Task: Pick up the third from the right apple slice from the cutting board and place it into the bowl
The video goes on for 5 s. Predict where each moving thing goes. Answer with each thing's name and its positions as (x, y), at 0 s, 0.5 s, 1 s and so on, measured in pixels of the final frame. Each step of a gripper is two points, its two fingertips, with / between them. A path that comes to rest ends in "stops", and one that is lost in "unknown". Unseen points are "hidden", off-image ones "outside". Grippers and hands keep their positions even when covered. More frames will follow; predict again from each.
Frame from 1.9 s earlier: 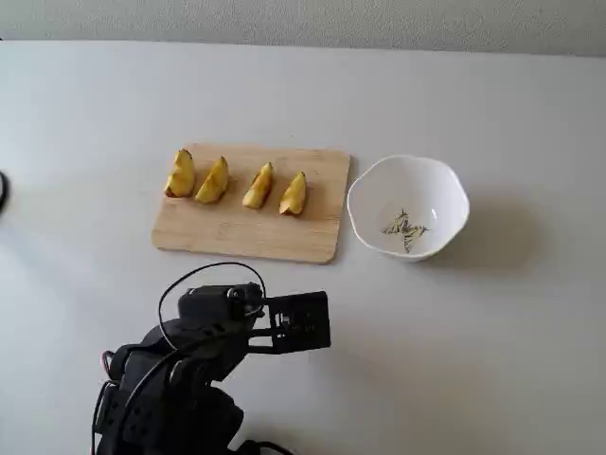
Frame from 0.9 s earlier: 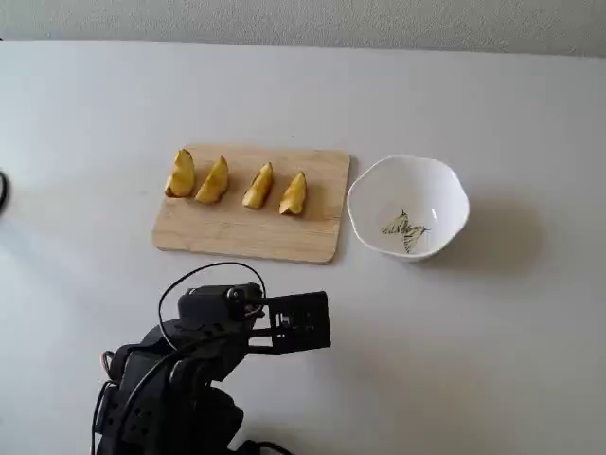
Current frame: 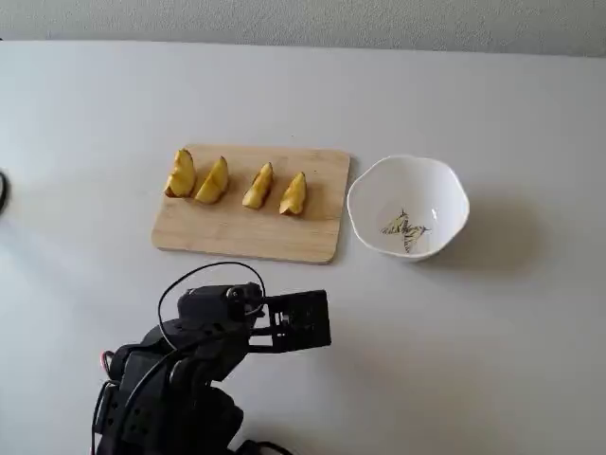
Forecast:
apple slice: (213, 181) (213, 181) (213, 181) (213, 181) (213, 182) (216, 183) (233, 177) (303, 154) (373, 131) (415, 150) (411, 206)
gripper: (260, 301)/(260, 300) (243, 285)/(243, 285) (207, 200)/(186, 177) (217, 186)/(195, 163) (222, 180)/(202, 159) (225, 195)/(217, 187) (215, 176)/(209, 169) (272, 81)/(271, 67) (392, 101)/(397, 85) (417, 125)/(423, 109) (425, 134)/(440, 99)

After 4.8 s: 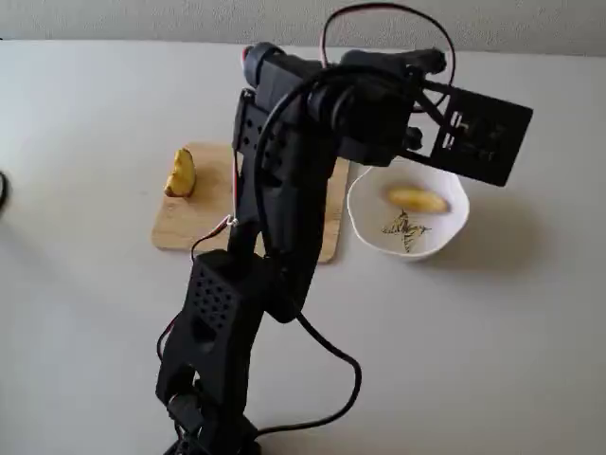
apple slice: (417, 199) (402, 217) stops
gripper: (422, 131)/(443, 83) (390, 96)/(390, 94) (58, 110)/(58, 109) (164, 268)/(164, 268) (247, 289)/(247, 289) (269, 309)/(269, 309) stops

